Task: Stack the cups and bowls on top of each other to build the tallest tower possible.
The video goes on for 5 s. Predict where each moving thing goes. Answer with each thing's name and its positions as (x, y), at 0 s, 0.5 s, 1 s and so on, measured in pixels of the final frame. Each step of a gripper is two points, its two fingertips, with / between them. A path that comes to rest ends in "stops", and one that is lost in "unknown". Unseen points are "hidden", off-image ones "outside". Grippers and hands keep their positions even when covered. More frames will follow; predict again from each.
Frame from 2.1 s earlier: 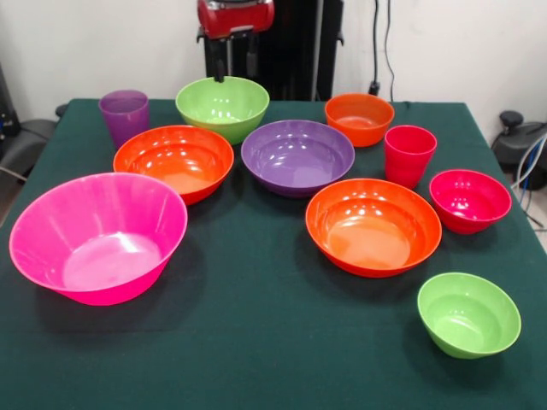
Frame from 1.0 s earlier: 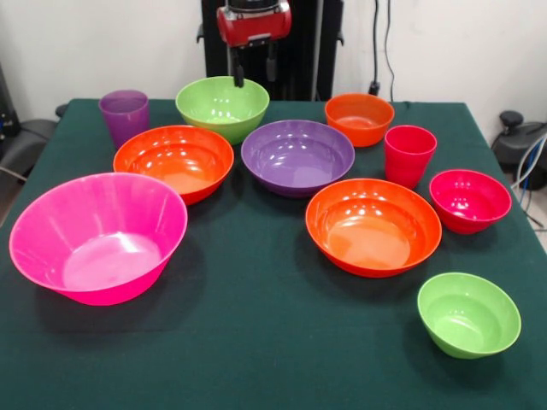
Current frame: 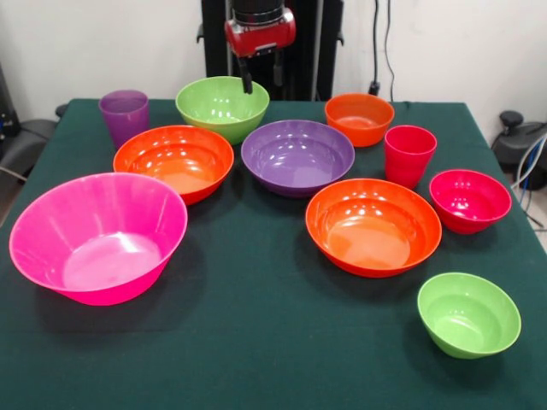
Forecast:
robot gripper: (248, 92)/(279, 85) (245, 92)/(276, 84) (247, 91)/(272, 84) (255, 88)/(262, 86) (251, 89)/(266, 85) (246, 91)/(274, 84) (249, 93)/(278, 86) (251, 95)/(281, 88) (252, 94)/(281, 87) (255, 92)/(283, 84) (260, 90)/(273, 86)

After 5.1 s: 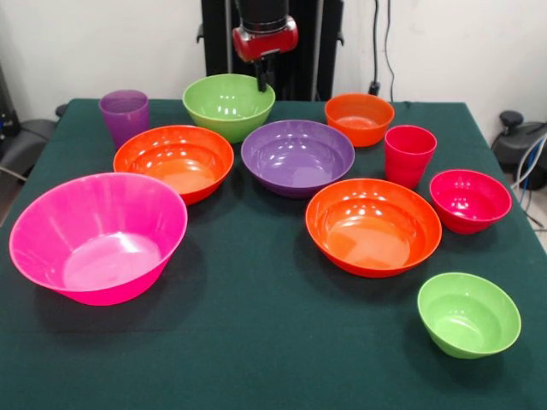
large green bowl: (229, 107) (229, 107) (223, 104) (214, 94) (210, 82) (210, 75) (208, 68) (200, 64) (196, 59) (210, 53) (233, 48)
robot gripper: (262, 90)/(271, 86) (262, 90)/(271, 86) (256, 84)/(264, 81) (242, 64)/(252, 61) (240, 50)/(250, 46) (241, 41)/(251, 37) (240, 33)/(250, 30) (233, 27)/(245, 24) (232, 21)/(243, 17) (248, 13)/(259, 9) (271, 5)/(282, 2)

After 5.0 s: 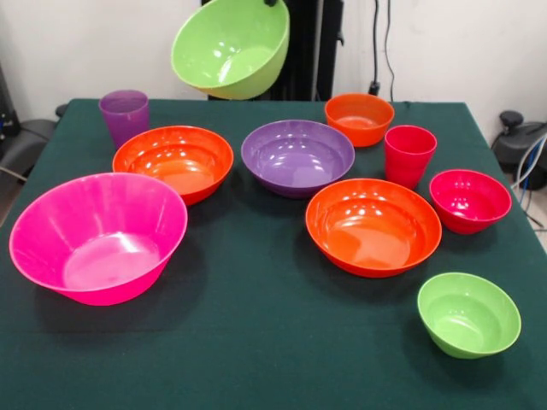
large green bowl: (232, 48) (245, 49) (250, 54) (256, 69) (260, 81) (266, 96) (258, 105) (231, 107) (221, 108) (222, 110) (227, 115)
robot gripper: (270, 5)/(281, 2) (283, 5)/(294, 2) (288, 11)/(299, 8) (293, 29)/(304, 25) (295, 41)/(308, 37) (299, 56)/(312, 51) (291, 66)/(304, 62) (264, 70)/(276, 66) (253, 70)/(265, 67) (254, 72)/(266, 69) (259, 78)/(271, 74)

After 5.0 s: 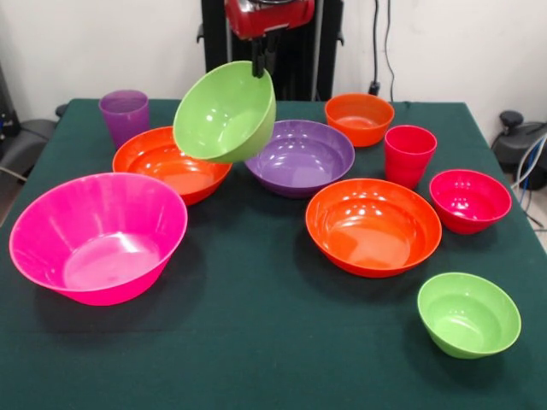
large green bowl: (226, 114) (236, 132) (243, 154) (237, 170) (241, 179) (247, 182) (248, 188) (250, 198) (248, 238) stops
robot gripper: (257, 76)/(269, 73) (268, 93)/(280, 89) (275, 113)/(288, 108) (272, 127)/(285, 123) (279, 135)/(292, 130) (285, 137)/(298, 132) (285, 142)/(299, 137) (286, 153)/(299, 148) (266, 159)/(303, 147) (246, 157)/(285, 145) (209, 132)/(252, 122)

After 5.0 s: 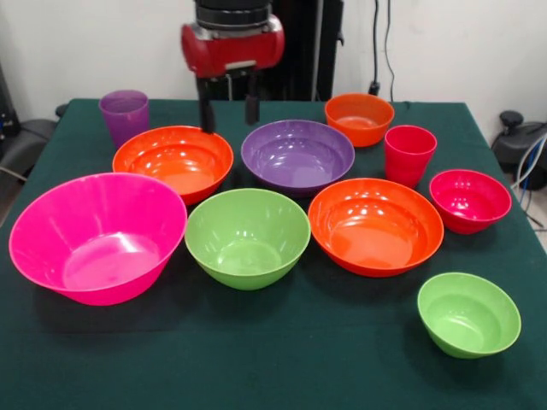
large pink bowl: (99, 238) (99, 238) (99, 238) (99, 238) (99, 238) (100, 237) (104, 229) (106, 227) (105, 227) (103, 231) (102, 233)
robot gripper: (209, 132)/(252, 122) (150, 139)/(199, 131) (130, 162)/(180, 152) (119, 173)/(167, 163) (112, 182)/(157, 171) (113, 190)/(154, 178) (121, 190)/(160, 178) (124, 190)/(161, 179) (125, 191)/(162, 179) (126, 180)/(164, 168) (131, 158)/(170, 146)

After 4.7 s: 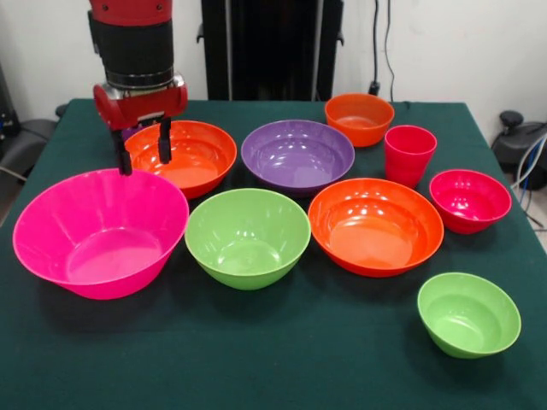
robot gripper: (127, 174)/(165, 162) (134, 148)/(174, 135) (143, 149)/(181, 136) (154, 156)/(190, 142) (154, 157)/(191, 143) (140, 145)/(178, 132) (129, 137)/(170, 125) (125, 136)/(166, 125) (132, 149)/(170, 136) (136, 157)/(172, 143) (140, 164)/(174, 151)

